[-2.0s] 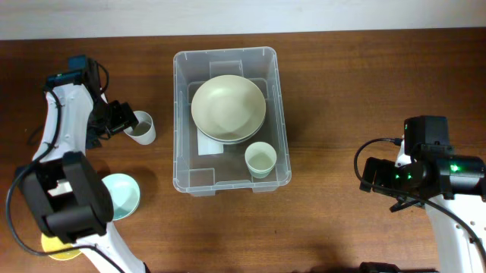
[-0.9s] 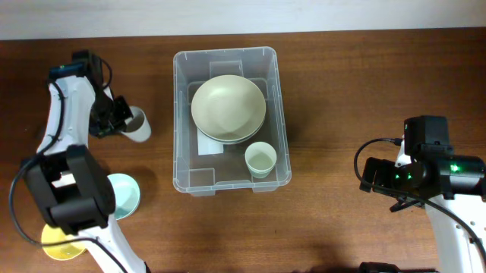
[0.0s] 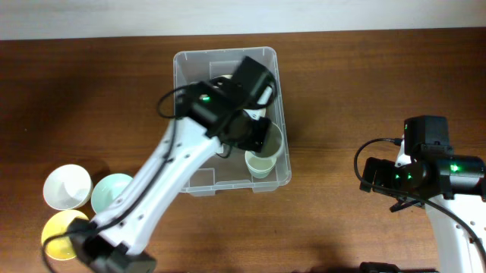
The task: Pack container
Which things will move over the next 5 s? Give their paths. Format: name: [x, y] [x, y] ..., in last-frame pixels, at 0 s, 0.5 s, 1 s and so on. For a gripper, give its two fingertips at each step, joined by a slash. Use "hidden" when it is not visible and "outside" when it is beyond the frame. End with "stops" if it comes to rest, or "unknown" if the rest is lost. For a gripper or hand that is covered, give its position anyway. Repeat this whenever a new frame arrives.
gray cup: [266, 142] [264, 154] [263, 154] stops
mint green bowl: [115, 196] [115, 196] [115, 196] [115, 196] [115, 196] [115, 196] [115, 195] [113, 187] [124, 137] [177, 141] [204, 158]
robot's left gripper: [253, 139]/[254, 139] [254, 150]/[255, 150] [240, 146]/[260, 152] [128, 128]/[167, 120] [91, 166]/[129, 145] [117, 193]/[150, 174] [126, 196]/[150, 181] [137, 184]/[137, 184] [148, 127]/[148, 127] [209, 132]/[209, 132] [226, 149]/[226, 149]

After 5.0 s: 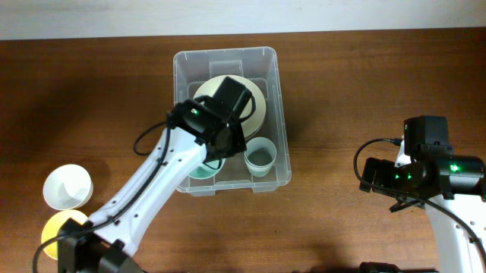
white bowl: [68, 187] [68, 187] hidden hidden [68, 187] [68, 187] [70, 187] [72, 186] [93, 170] [126, 144] [197, 149]
robot's left gripper: [226, 149]/[226, 149] [218, 166]/[232, 163] [184, 130]/[211, 123] [57, 150]/[93, 118] [63, 193]/[92, 163] [78, 186]/[100, 166] [89, 179]/[95, 173] [92, 176]/[92, 176] [89, 148]/[89, 148] [152, 132]/[152, 132] [225, 144]/[225, 144]

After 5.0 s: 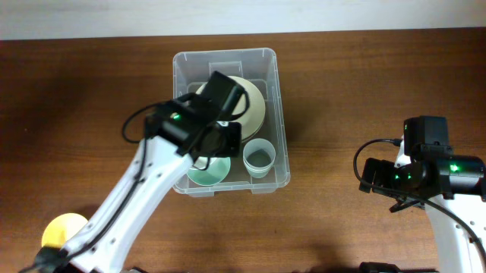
white bowl: [197, 149] [208, 159] stops
yellow bowl: [68, 238] [68, 238] [68, 238] [68, 238] [68, 238] [68, 238] [68, 238] [75, 239] [80, 175] [172, 146] [201, 154]
robot's left gripper: [225, 144]/[225, 144] [231, 159]/[232, 159] [196, 150]/[215, 148] [79, 156]/[105, 135] [59, 211]/[78, 181] [70, 235]/[83, 205] [84, 231]/[92, 217] [90, 223]/[90, 223] [97, 152]/[97, 152] [196, 135]/[196, 135] [221, 151]/[221, 151]

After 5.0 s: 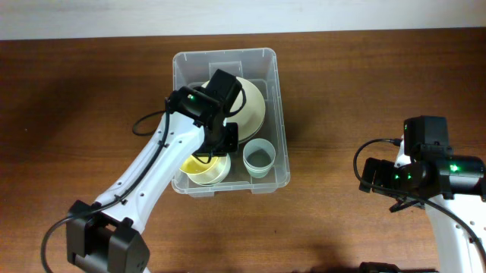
yellow bowl: [201, 154] [204, 157] [207, 161] stops
robot's left gripper: [221, 151]/[221, 151] [209, 152]/[234, 151] [185, 139]/[211, 136] [110, 108]/[152, 96] [106, 106]/[150, 101] [102, 132]/[149, 130] [103, 171]/[151, 170] stops
robot's right gripper: [365, 181]/[408, 193] [365, 181]/[408, 193] [357, 171]/[399, 182] [326, 97]/[366, 99] [339, 96]/[382, 99] [364, 129]/[411, 137] [365, 167]/[409, 177] [365, 167]/[409, 178] [371, 169]/[415, 179] [371, 158]/[415, 163] [355, 158]/[397, 160]

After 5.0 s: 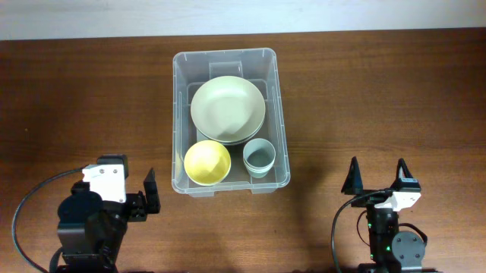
robot's left gripper: [104, 172]/[152, 171] [104, 172]/[152, 171] [104, 172]/[152, 171] [105, 173]/[152, 173] [114, 190]/[158, 189] [124, 171]/[166, 172] stops
robot's right gripper: [355, 158]/[397, 160] [348, 165]/[387, 166] stops

